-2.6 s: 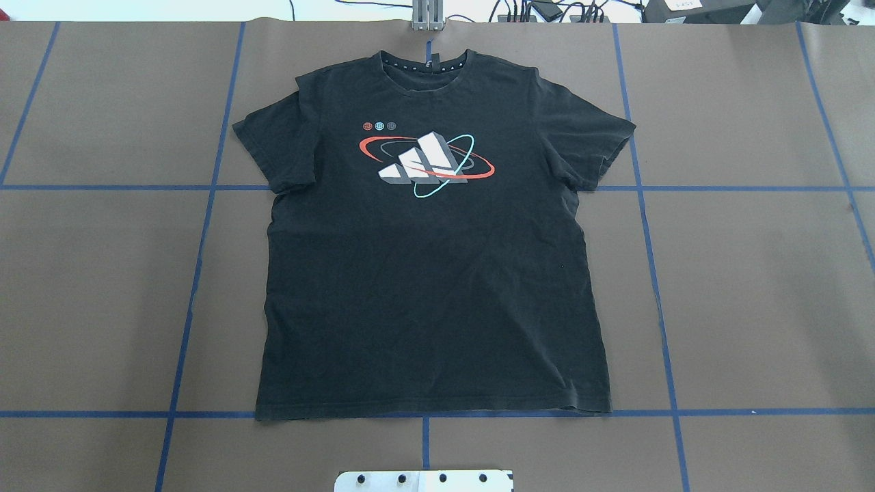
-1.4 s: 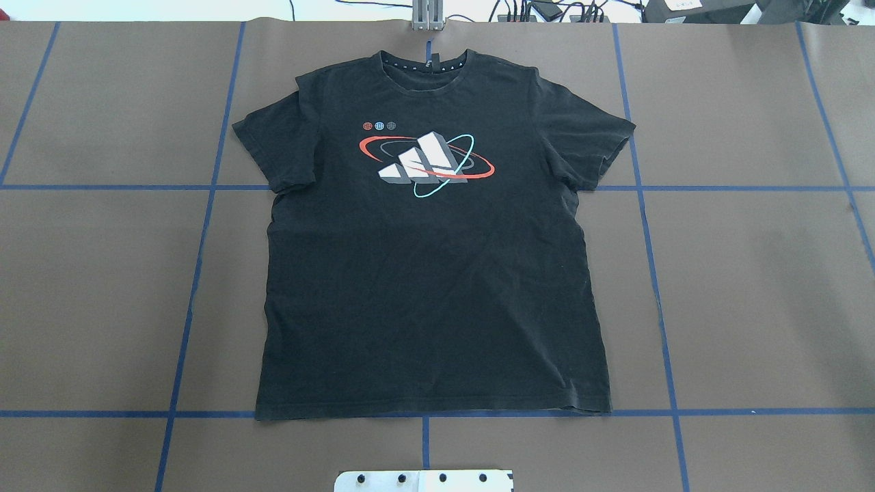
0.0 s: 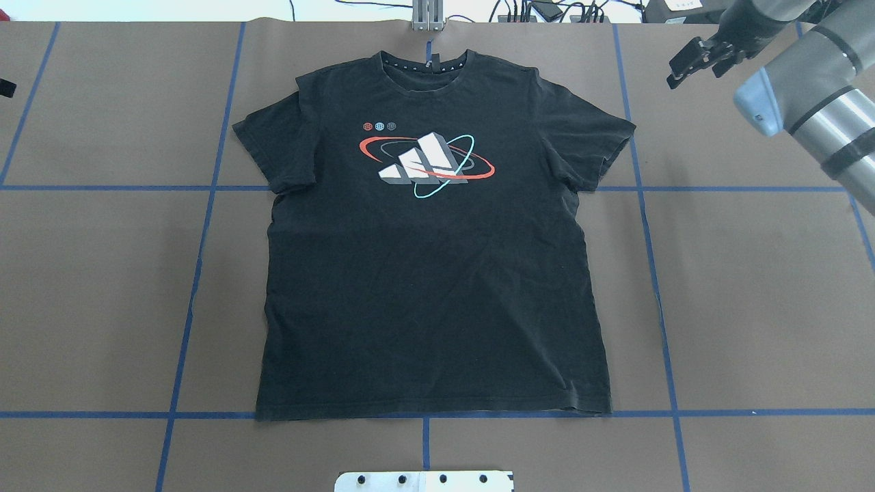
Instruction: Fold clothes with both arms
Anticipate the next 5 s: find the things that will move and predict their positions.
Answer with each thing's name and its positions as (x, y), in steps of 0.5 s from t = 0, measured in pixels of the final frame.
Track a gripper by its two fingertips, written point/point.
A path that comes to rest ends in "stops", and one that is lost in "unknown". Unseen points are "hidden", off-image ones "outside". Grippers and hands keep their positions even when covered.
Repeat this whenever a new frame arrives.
robot's left gripper: outside/(11, 90) (6, 88)/(45, 108) (11, 92)/(50, 112) (12, 94)/(50, 113) (12, 95)/(50, 114) (12, 95)/(50, 114) (12, 95)/(50, 114) (12, 95)/(50, 114) (12, 95)/(50, 114) (13, 96)/(51, 115) (23, 99)/(60, 119)
robot's right gripper: (669, 86)/(710, 76) (616, 108)/(653, 99) (612, 120)/(643, 112) (612, 125)/(637, 118) (616, 126)/(628, 122) (618, 128)/(629, 124) (621, 121)/(621, 121) (579, 90)/(579, 90) (500, 83)/(500, 83) (470, 98)/(470, 98) (457, 103)/(470, 104)

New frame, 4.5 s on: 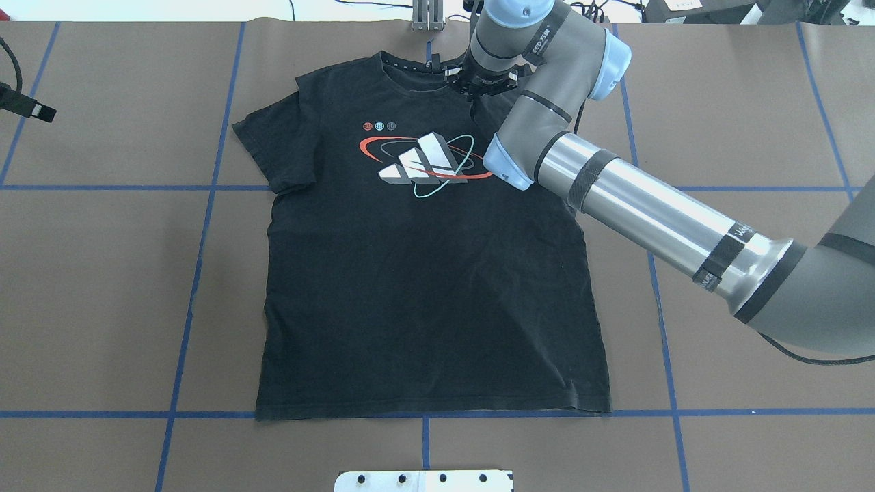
robot's left gripper: (13, 96)/(51, 115) (22, 99)/(60, 119) (69, 88)/(112, 100) (154, 99)/(198, 104) (198, 109)/(239, 115) (220, 115)/(245, 118) (229, 119)/(250, 121) (236, 121)/(247, 122) (232, 122)/(250, 124) (232, 123)/(248, 125) (241, 122)/(241, 122)
robot's right gripper: (470, 98)/(470, 98) (457, 103)/(470, 104) (444, 83)/(490, 86) (509, 84)/(556, 80) (583, 97)/(627, 88) (589, 100)/(633, 90) stops

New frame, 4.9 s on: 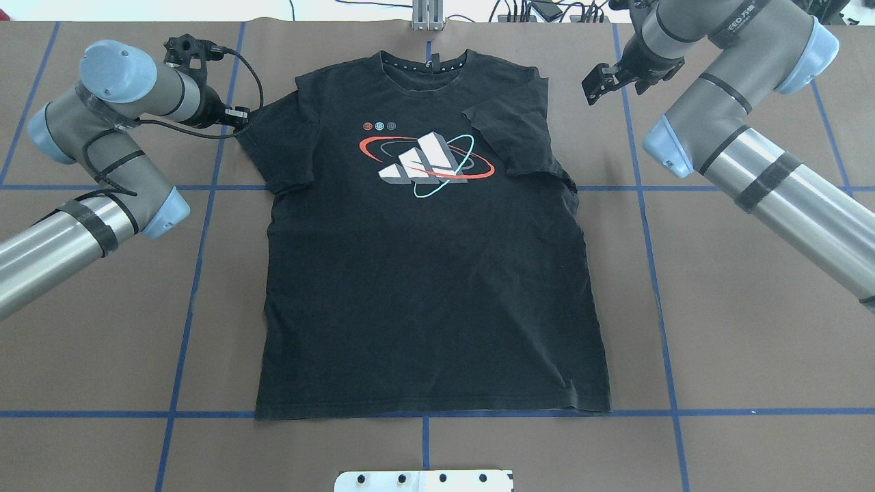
robot's left gripper: (241, 123)/(241, 123) (246, 113)/(246, 113) (299, 90)/(300, 90) (358, 108)/(358, 108) (362, 111)/(374, 107) (337, 114)/(382, 106) (278, 191)/(326, 185) (254, 297)/(303, 294) (246, 386)/(297, 384) (245, 409)/(295, 407) (247, 411)/(293, 410)
robot's right gripper: (589, 101)/(634, 91) (587, 100)/(632, 90) (586, 99)/(630, 89) (587, 99)/(631, 90) (586, 100)/(630, 91) (576, 107)/(621, 101) (576, 194)/(623, 191) (600, 316)/(652, 310) (608, 383)/(662, 376) stops

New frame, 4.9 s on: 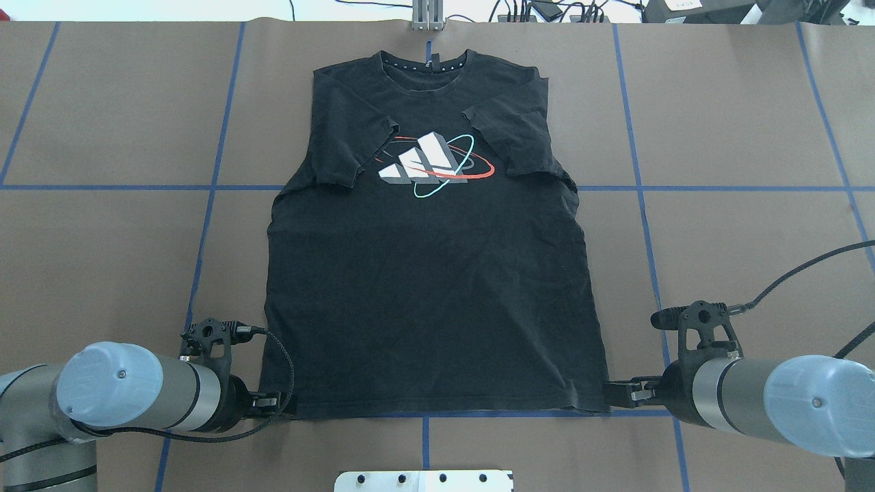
robot's left gripper: (246, 411)/(293, 409) (259, 412)/(287, 411) (259, 414)/(281, 413) (270, 413)/(270, 413) (272, 413)/(273, 413) stops
robot's right gripper: (608, 388)/(663, 381) (608, 388)/(663, 381) (608, 388)/(663, 381) (606, 390)/(661, 383) (599, 407)/(653, 402) (596, 421)/(644, 415) (598, 419)/(634, 414) (596, 412)/(626, 407) (590, 404)/(615, 401) (603, 399)/(606, 399) (601, 406)/(603, 406)

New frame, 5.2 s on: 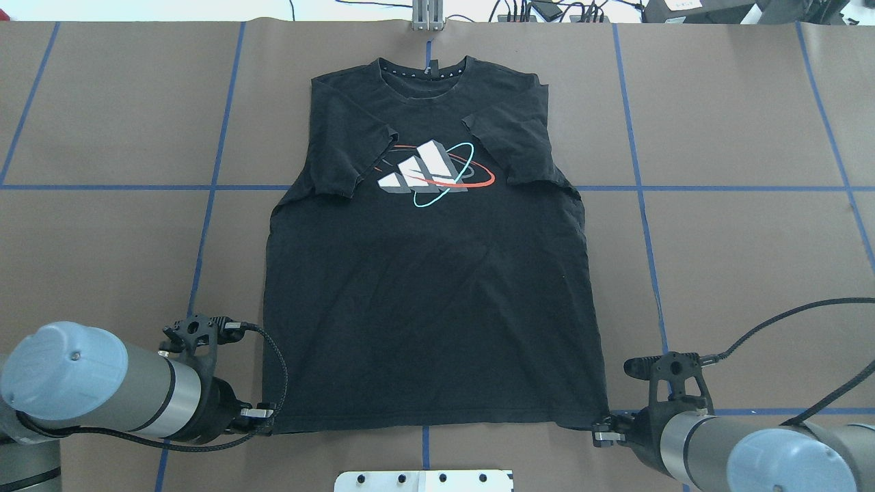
black printed t-shirt: (431, 258) (430, 305) (427, 314) (427, 277) (427, 241) (427, 215) (428, 205) (428, 202) stops
robot's left gripper: (269, 426)/(270, 426) (225, 462)/(225, 462) (222, 433)/(222, 432) (255, 300)/(255, 300) (248, 203)/(249, 202) (264, 143)/(264, 143) (287, 110)/(288, 110) (283, 124)/(283, 124) (280, 126)/(281, 126) (276, 114)/(276, 114) (262, 106)/(290, 108)
robot's right gripper: (604, 417)/(605, 417) (628, 473)/(629, 473) (629, 448)/(631, 448) (613, 331)/(615, 331) (600, 233)/(602, 233) (588, 160)/(589, 160) (571, 117)/(572, 118) (570, 119)/(571, 119) (580, 123)/(581, 124) (586, 123)/(588, 124) (581, 121)/(596, 121)

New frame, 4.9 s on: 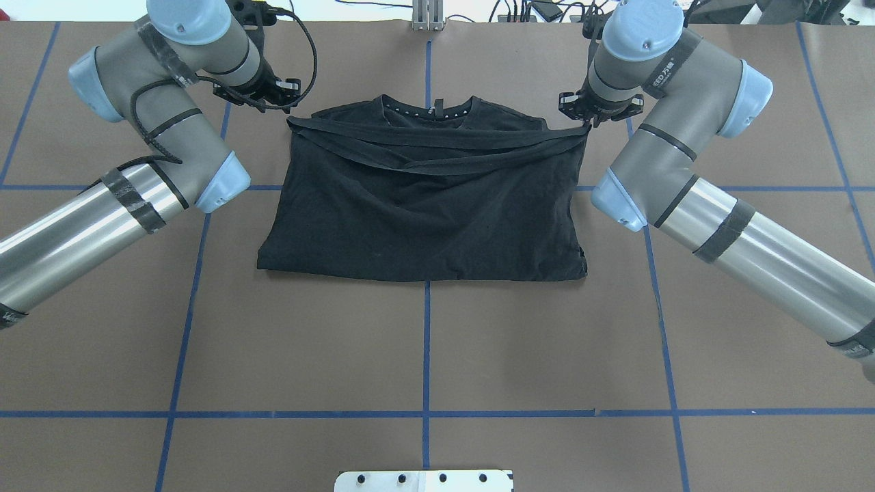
black printed t-shirt: (427, 197) (427, 197) (427, 197) (427, 197) (427, 197) (427, 197) (426, 197) (400, 206) (340, 214) (311, 196) (282, 178)
robot's left gripper: (267, 108)/(286, 109) (229, 119)/(276, 126) (215, 178)/(260, 188) (241, 240)/(282, 247) (249, 254)/(286, 261) (256, 260)/(285, 265) (274, 262)/(275, 262) (238, 268)/(239, 268) (162, 223)/(163, 223) (155, 141)/(156, 141) (140, 80)/(144, 82)
robot's right gripper: (585, 122)/(592, 123) (568, 118)/(609, 118) (567, 131)/(617, 131) (566, 135)/(616, 134) (565, 135)/(615, 134) (565, 135)/(616, 135) (566, 136)/(616, 135) (561, 137)/(611, 137) (554, 140)/(604, 140) (549, 142)/(599, 142) (543, 145)/(593, 144)

